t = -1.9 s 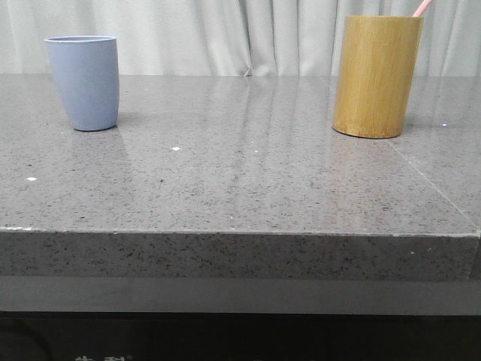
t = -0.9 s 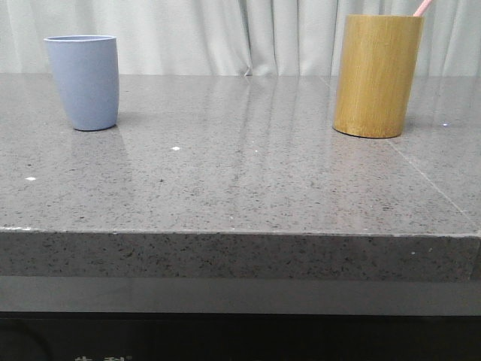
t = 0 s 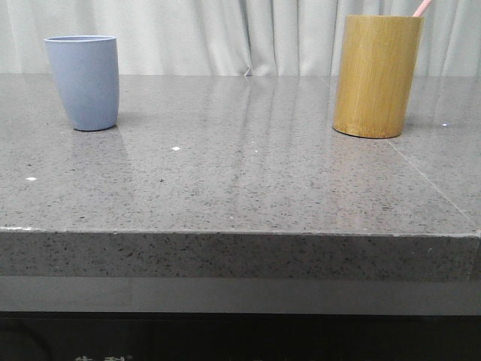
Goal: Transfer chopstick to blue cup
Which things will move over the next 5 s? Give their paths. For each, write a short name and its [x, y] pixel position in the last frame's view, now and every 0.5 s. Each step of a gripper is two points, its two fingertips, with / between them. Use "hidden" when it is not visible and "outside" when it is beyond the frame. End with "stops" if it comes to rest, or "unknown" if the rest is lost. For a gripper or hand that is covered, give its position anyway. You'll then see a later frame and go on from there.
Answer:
blue cup: [85, 83] [85, 83] [85, 83] [85, 83] [85, 83] [91, 79] [132, 59] [205, 52] [228, 49] [224, 65] [222, 83]
left gripper: outside outside outside outside [29, 35]/[75, 38] [56, 63]/[66, 63] [94, 37]/[103, 38] [166, 29]/[176, 30] [190, 29]/[200, 29] [188, 44]/[198, 44] [188, 58]/[199, 59]

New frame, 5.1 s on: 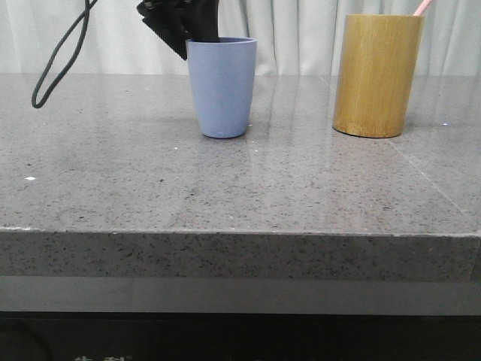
pink chopstick: [400, 41] [400, 41] [400, 41] [400, 41] [400, 41] [400, 39] [399, 28] [386, 2] hidden [231, 19] [239, 39]
left gripper: [188, 61]/[200, 62] [183, 14]/[224, 16] outside outside outside outside outside outside outside outside outside

